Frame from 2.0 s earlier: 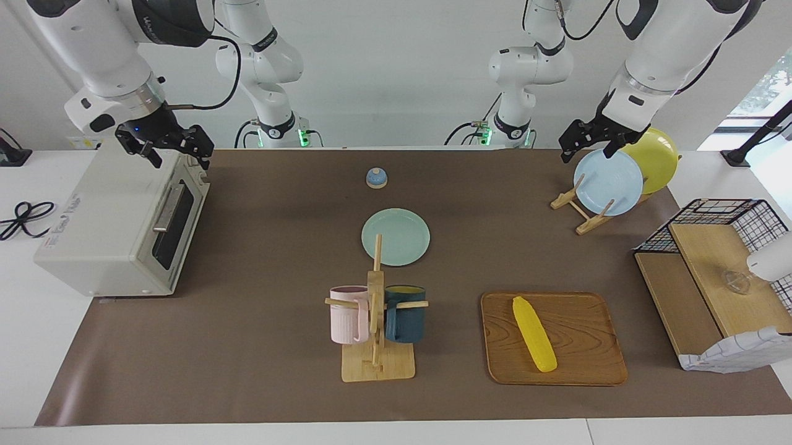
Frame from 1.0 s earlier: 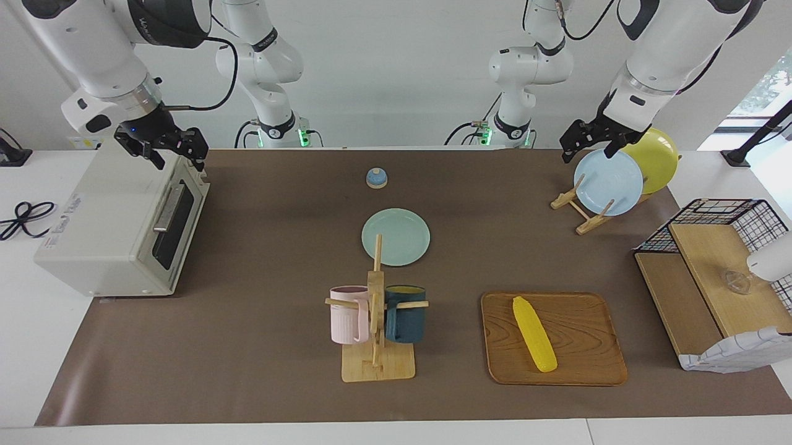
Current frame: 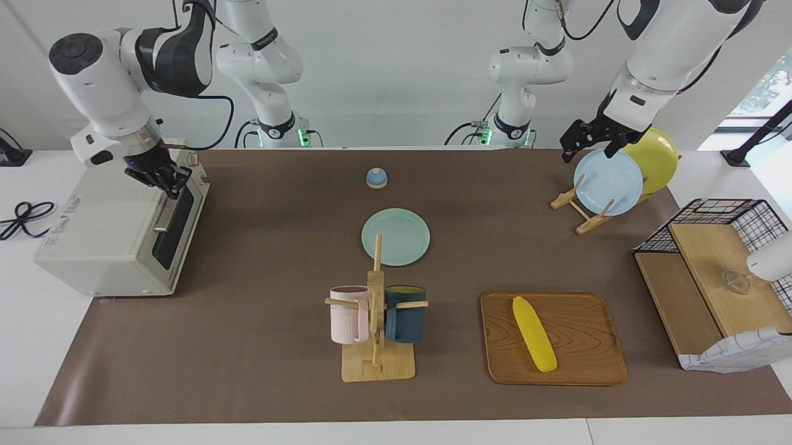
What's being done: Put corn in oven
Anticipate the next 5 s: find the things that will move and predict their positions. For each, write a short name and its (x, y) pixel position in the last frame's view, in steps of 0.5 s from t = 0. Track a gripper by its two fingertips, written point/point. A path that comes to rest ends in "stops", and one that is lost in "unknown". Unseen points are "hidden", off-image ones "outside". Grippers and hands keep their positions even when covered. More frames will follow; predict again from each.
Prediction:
toaster oven door: (174, 230) (174, 230) (174, 230) (175, 230) (178, 231) (194, 235) (208, 241) (216, 243) stops
robot's right gripper: (173, 196)/(174, 196) (176, 202)/(177, 202) (172, 201)/(172, 201) (173, 201)/(173, 201) (183, 205)/(183, 205) (219, 220)/(220, 220) (242, 240)/(242, 240) (251, 252)/(251, 252) (258, 254)/(258, 254) (264, 255)/(265, 255) (257, 254)/(272, 255)

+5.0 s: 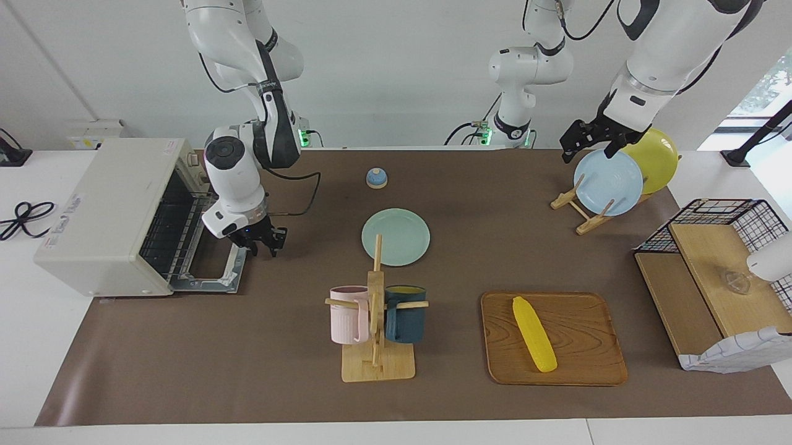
robot's left gripper: (570, 158)/(609, 153) (570, 158)/(609, 153) (570, 158)/(609, 153) (570, 158)/(609, 153) (573, 172)/(612, 166) (556, 263)/(592, 258) (521, 311)/(557, 307) (520, 326)/(557, 323) (523, 336)/(559, 332) (523, 341)/(555, 338) (531, 339)/(551, 337)

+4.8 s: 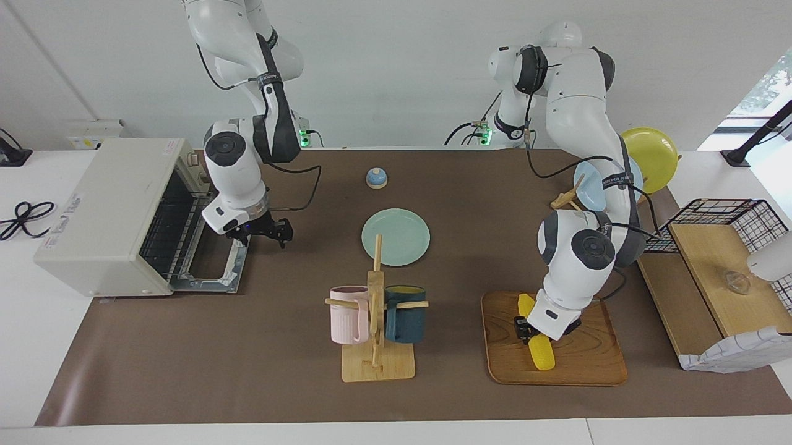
yellow corn cob: (536, 331) (533, 305) (494, 236) (432, 221) (405, 228) (400, 231) stops
robot's left gripper: (528, 340)/(549, 338) (534, 314)/(555, 312) (495, 242)/(516, 241) (411, 221)/(430, 221) (393, 234)/(411, 236) (381, 233)/(399, 234) (385, 236)/(407, 237) (415, 220)/(448, 219) (501, 193)/(537, 189) (550, 156)/(588, 152) (546, 149)/(584, 146)
robot's right gripper: (246, 245)/(281, 247) (246, 245)/(281, 247) (246, 245)/(281, 247) (246, 245)/(281, 247) (246, 245)/(281, 247) (246, 245)/(281, 247) (244, 245)/(279, 246) (240, 238)/(276, 240) (273, 231)/(310, 228) (375, 223)/(412, 222) (421, 229)/(453, 228)

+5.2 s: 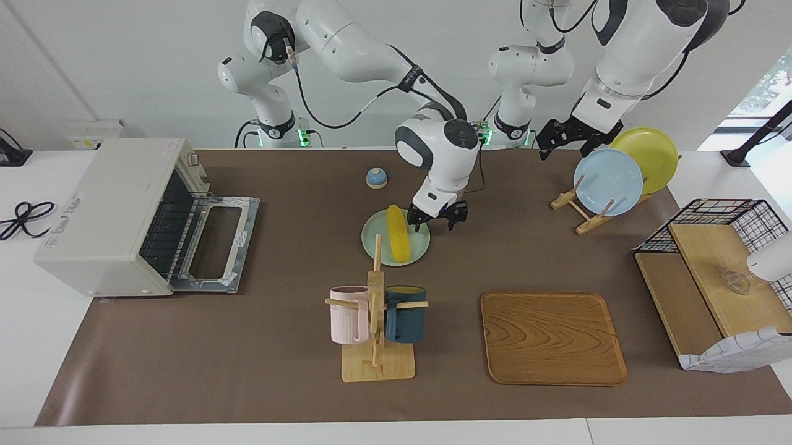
yellow corn cob: (397, 234) (397, 234) (397, 234) (373, 229) (322, 230) (216, 220) (190, 230) (180, 226) (167, 225) (157, 230) (171, 228)
pale green plate: (396, 236) (396, 236) (396, 236) (381, 232) (317, 234) (227, 223) (192, 231) (184, 227) (172, 227) stops
robot's right gripper: (418, 231)/(449, 229) (415, 230)/(432, 229) (415, 228)/(427, 227) (413, 228)/(414, 228) (351, 226)/(352, 226) (266, 212)/(267, 212) (229, 223)/(230, 223) (219, 215)/(220, 215) (202, 213)/(203, 213) (195, 218)/(196, 217) (194, 215)/(208, 213)

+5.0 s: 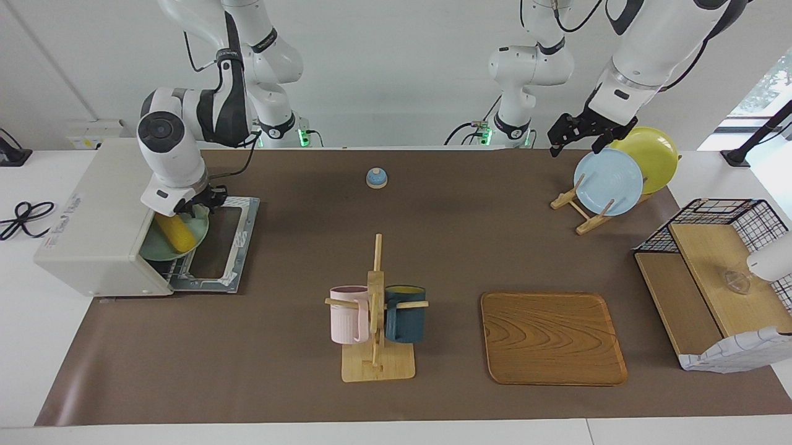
toaster oven door: (217, 244) (217, 244) (217, 244) (217, 244) (216, 243) (210, 241) (191, 235) (177, 231) stops
yellow corn cob: (172, 227) (176, 228) (174, 229) (174, 229) (174, 228) (167, 226) (154, 226) hidden hidden hidden hidden
pale green plate: (171, 230) (174, 230) (174, 230) (174, 230) (174, 230) (168, 228) (154, 227) (144, 228) stops
robot's right gripper: (193, 215)/(209, 212) (239, 228)/(240, 227) (257, 242)/(258, 242) (256, 243)/(256, 243) (252, 243)/(253, 243) (247, 236)/(248, 236) (210, 213)/(211, 213) (172, 203)/(172, 203) (166, 185)/(173, 185) (152, 174)/(193, 169) (153, 175)/(200, 171)

